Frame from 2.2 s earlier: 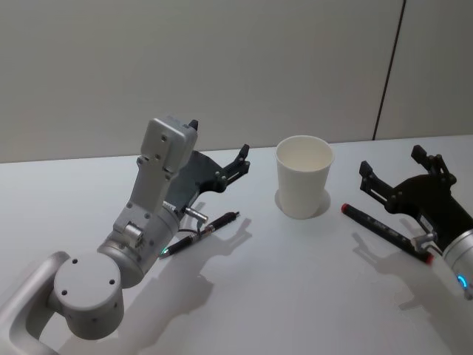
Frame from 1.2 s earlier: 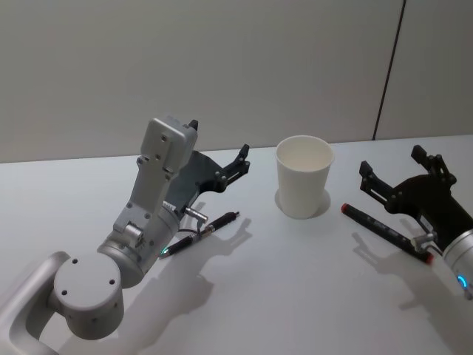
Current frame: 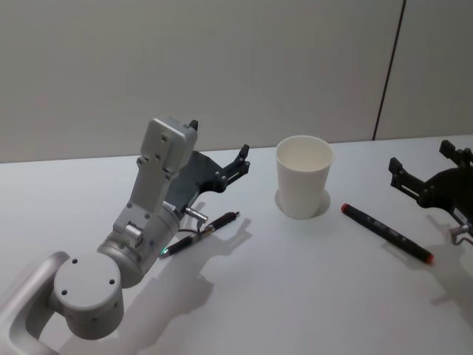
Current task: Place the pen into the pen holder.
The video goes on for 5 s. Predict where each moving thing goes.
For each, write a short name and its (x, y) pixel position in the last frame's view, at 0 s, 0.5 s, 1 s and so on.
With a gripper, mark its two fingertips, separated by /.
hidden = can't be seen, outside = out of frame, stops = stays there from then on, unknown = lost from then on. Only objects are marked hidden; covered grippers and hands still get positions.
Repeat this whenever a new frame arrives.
robot's right gripper: (393, 161)/(442, 143) (391, 179)/(439, 159) (396, 204)/(443, 182) (398, 219)/(444, 198) (390, 221)/(435, 200) (378, 225)/(419, 204) (365, 232)/(405, 211) (360, 236)/(400, 215) (359, 237)/(398, 217) (358, 237)/(398, 216) (360, 234)/(394, 217)

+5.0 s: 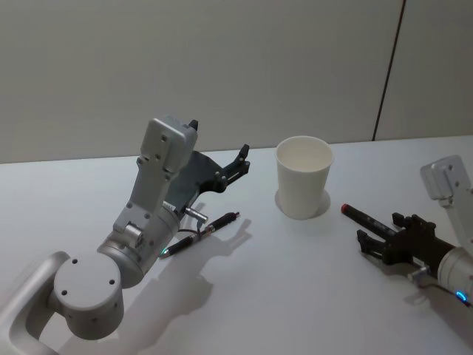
black marker with red ends: (387, 234) (387, 234) (383, 234) (383, 227) (384, 220) (400, 187) (418, 142) (395, 99) (364, 85) (338, 88) (317, 93)
robot's right gripper: (360, 234)/(394, 217) (364, 232)/(391, 218) (371, 228)/(384, 221) (373, 225)/(381, 221) (376, 213)/(384, 209) (394, 182)/(403, 178) (413, 139)/(423, 135) (392, 91)/(402, 87) (359, 80)/(368, 76) (331, 84)/(339, 79) (310, 88)/(319, 83)

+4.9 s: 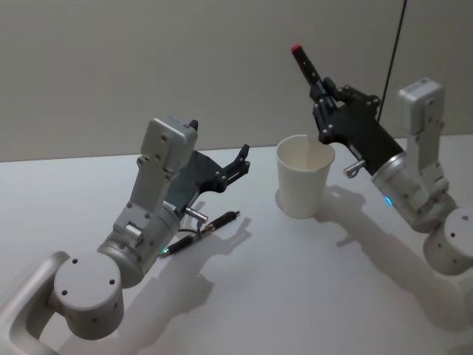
black marker with red ends: (321, 91) (302, 99) (292, 105) (305, 147) (306, 156) (305, 156) (312, 158) stops
robot's right gripper: (315, 87)/(324, 81) (295, 95)/(304, 90) (284, 101)/(293, 95) (271, 108)/(297, 90) (266, 110)/(308, 83) (295, 98)/(341, 73) (314, 101)/(362, 78) (335, 121)/(383, 102) (356, 149)/(405, 132) (364, 164)/(414, 148) (364, 164)/(414, 148)

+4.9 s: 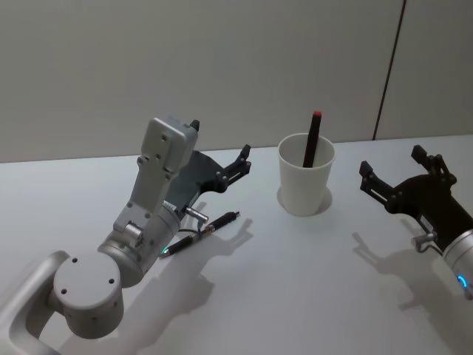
robot's left gripper: (198, 125)/(245, 149) (198, 126)/(244, 151) (192, 135)/(236, 162) (188, 151)/(229, 179) (186, 172)/(223, 201) (184, 193)/(218, 222) (181, 207)/(214, 236) (178, 214)/(210, 242) (180, 218)/(211, 246) (181, 220)/(212, 247) (182, 222)/(213, 248)

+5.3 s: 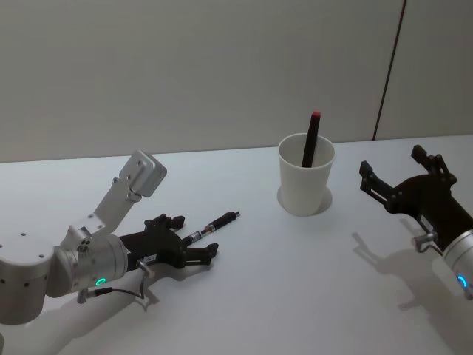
black ballpoint pen: (200, 234) (200, 234) (200, 234) (200, 235) (201, 235) (201, 235) (195, 209) (186, 174) (187, 137) (221, 124) (267, 132)
robot's left gripper: (182, 222)/(213, 249) (183, 223)/(214, 250) (183, 223)/(214, 250) (188, 227)/(209, 245) (194, 234)/(200, 239) (194, 234)/(199, 238) (193, 218)/(198, 222) (179, 175)/(184, 178) (177, 134)/(183, 137) (215, 121)/(221, 125) (265, 133)/(271, 137)

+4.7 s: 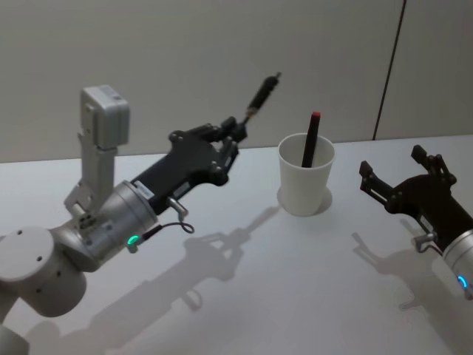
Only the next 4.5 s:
black ballpoint pen: (241, 126) (285, 136) (301, 141) (306, 141) stops
robot's left gripper: (237, 125)/(243, 129) (279, 136)/(285, 141) (294, 140)/(300, 145) (299, 141)/(304, 146) stops
robot's right gripper: (364, 164)/(414, 148) (364, 164)/(414, 148) (364, 164)/(414, 148) (365, 165)/(415, 150) (369, 162)/(418, 150) (370, 148)/(413, 145) (366, 129)/(400, 134) (362, 113)/(389, 125) (346, 106)/(371, 122) (322, 102)/(350, 119)

